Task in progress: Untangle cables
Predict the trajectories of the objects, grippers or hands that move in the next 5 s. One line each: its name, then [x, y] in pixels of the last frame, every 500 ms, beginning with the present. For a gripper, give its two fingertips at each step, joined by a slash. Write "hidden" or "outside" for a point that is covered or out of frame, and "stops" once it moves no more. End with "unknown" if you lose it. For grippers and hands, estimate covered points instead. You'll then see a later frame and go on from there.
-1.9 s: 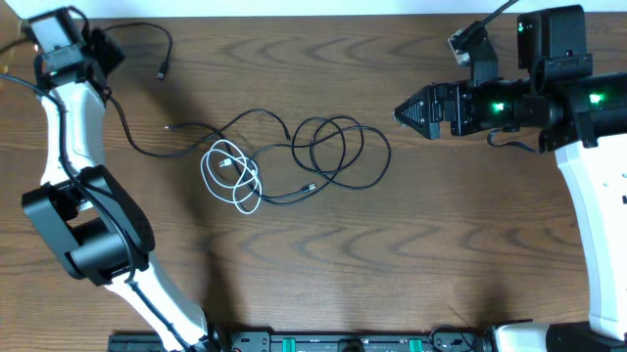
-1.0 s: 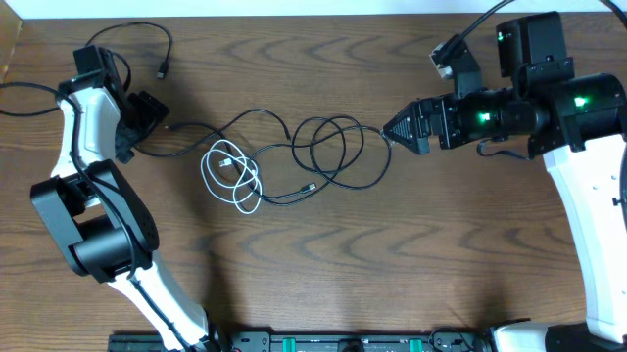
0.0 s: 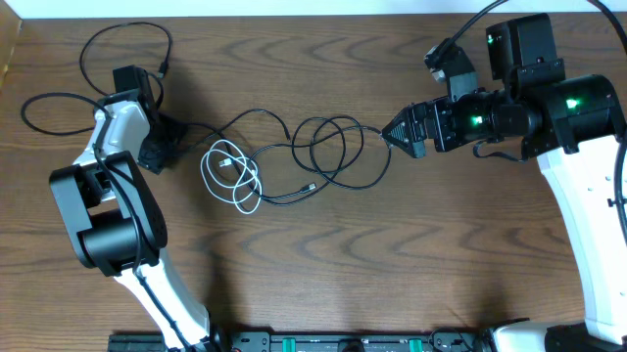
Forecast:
robot's left gripper: [160, 164]/[177, 139] [161, 162]/[174, 141] [168, 148]/[169, 147] [160, 97]/[161, 95] [196, 124]/[207, 104] [187, 143]/[192, 121] [202, 146]/[203, 126] [199, 145]/[199, 126] [200, 146]/[200, 131] [200, 144]/[200, 132] [200, 138]/[200, 136]

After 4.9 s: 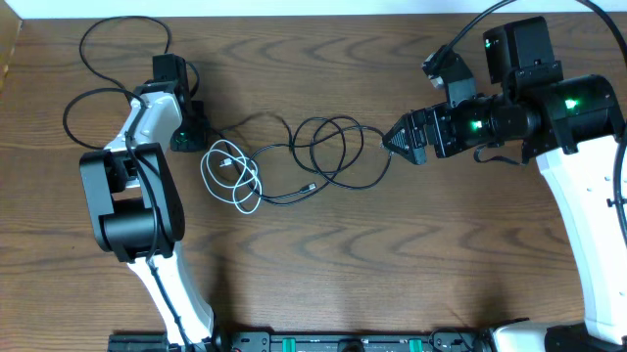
short black cable: [170, 87] [167, 82] [159, 66] [156, 56] [163, 72] [165, 75] [165, 75] [165, 75] [165, 75] [162, 73] [157, 66]
robot's left gripper: [200, 138]/[200, 136] [193, 124]/[193, 122] [174, 65]/[174, 63] [143, 21]/[141, 16] [154, 94]/[164, 57] [142, 120]/[164, 93] [151, 58]/[152, 57] [182, 99]/[183, 99] [187, 112]/[188, 112] [189, 116]/[190, 115] [181, 87]/[182, 86]

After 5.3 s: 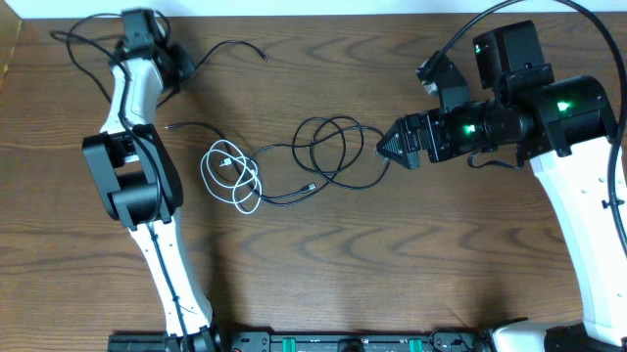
short black cable: [154, 63] [153, 63] [153, 63] [153, 63] [154, 61] [160, 52] [171, 48] stops
robot's left gripper: [180, 69]/[182, 68] [102, 86]/[104, 85] [104, 129]/[105, 128] [124, 121]/[125, 120] [123, 115]/[124, 114] [144, 86]/[145, 86] [143, 92]/[149, 87] [97, 61]/[127, 30] [196, 136]/[233, 113] [205, 156]/[245, 144] [217, 160]/[248, 138]
robot's right gripper: [380, 147]/[422, 135] [380, 145]/[423, 134] [381, 144]/[424, 133] [381, 144]/[424, 133] [380, 141]/[424, 131] [381, 139]/[425, 132] [382, 138]/[428, 133] [386, 138]/[432, 133] [386, 140]/[433, 135] [386, 136]/[433, 131] [386, 129]/[433, 123]

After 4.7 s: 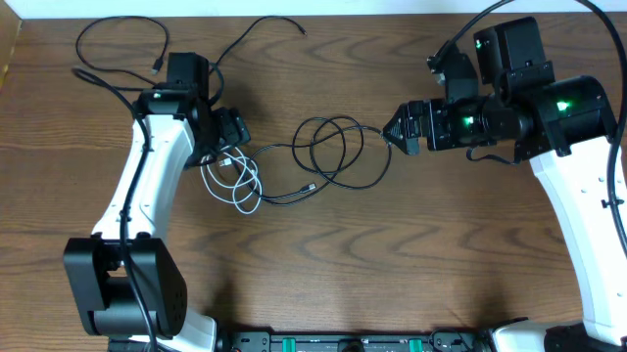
white cable: [232, 175] [233, 176] [234, 171] [237, 149] [255, 145] [297, 118] [291, 126] [290, 128] [292, 128] [294, 139] [276, 166]
robot's left gripper: [208, 151]/[245, 135] [223, 166]/[251, 144] [241, 148]/[242, 147] [235, 118]/[236, 117] [255, 112]/[256, 111] [296, 90]/[297, 89] [304, 97]/[305, 96] [305, 96]/[305, 95] [305, 96]/[305, 95] [305, 96]/[305, 95] [284, 143]/[285, 141]
robot's right gripper: [386, 131]/[433, 126] [386, 128]/[433, 122] [386, 130]/[434, 124] [384, 130]/[430, 124] [375, 128]/[418, 123] [345, 141]/[386, 130] [314, 147]/[351, 132] [317, 146]/[343, 123] [322, 132]/[339, 116] [320, 115]/[320, 115] [387, 97]/[387, 97]

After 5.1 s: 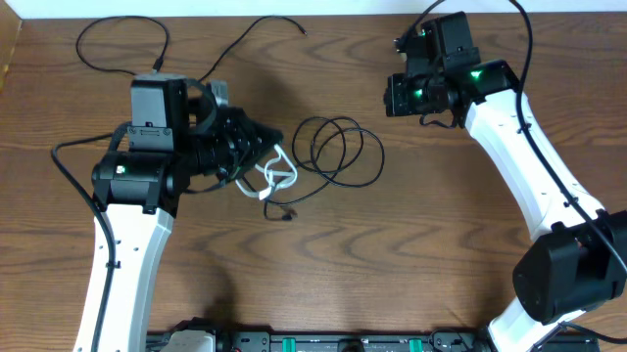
long black cable: [307, 159] [308, 159] [310, 159] [310, 159] [313, 158] [329, 144] [344, 135] [348, 136] [339, 143] [332, 155] [337, 169]
white cable: [266, 172] [278, 155] [287, 141] [286, 145] [287, 145] [288, 146] [241, 172] [221, 175] [216, 168] [190, 154] [136, 134]
robot's left gripper: [285, 132]/[286, 131] [294, 115]/[295, 114] [294, 115]/[295, 114] [294, 116]/[295, 114] [294, 116]/[295, 115] [278, 143]/[279, 142] [208, 177]/[210, 175] [202, 151]/[203, 150] [226, 113]/[228, 112] [183, 101]/[185, 100] [106, 84]/[107, 82]
robot's right gripper: [383, 99]/[383, 99] [324, 119]/[364, 123] [318, 121]/[359, 140] [318, 147]/[336, 159] [331, 150]/[331, 150] [395, 88]/[395, 88] [456, 61]/[456, 61] [458, 69]/[458, 69] [412, 96]/[412, 96] [383, 116]/[400, 124] [368, 115]/[408, 129]

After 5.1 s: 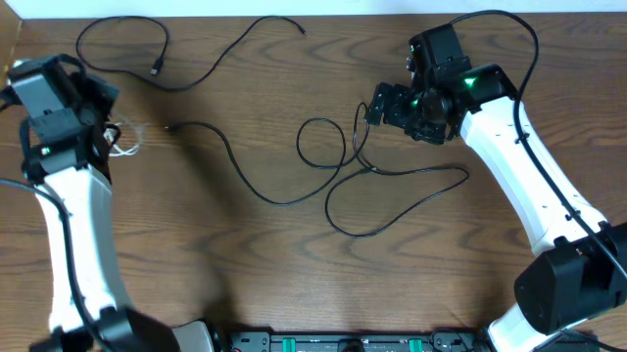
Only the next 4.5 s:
white cable: [119, 135] [94, 119] [69, 86] hidden hidden hidden hidden [69, 110] [71, 116] [59, 118]
robot's left gripper: [92, 86]/[93, 85] [48, 70]/[49, 68] [8, 48]/[10, 47] outside [15, 136]/[32, 130] outside/[19, 99] outside/[36, 83] [2, 114]/[31, 92] [28, 161]/[47, 145] outside
robot's right gripper: [367, 115]/[409, 128] [366, 109]/[406, 122] [366, 109]/[406, 122] [366, 110]/[406, 122] [359, 114]/[400, 125] [350, 122]/[394, 131] [354, 136]/[400, 141] [352, 130]/[397, 134] [349, 129]/[394, 134] [334, 145]/[381, 143]

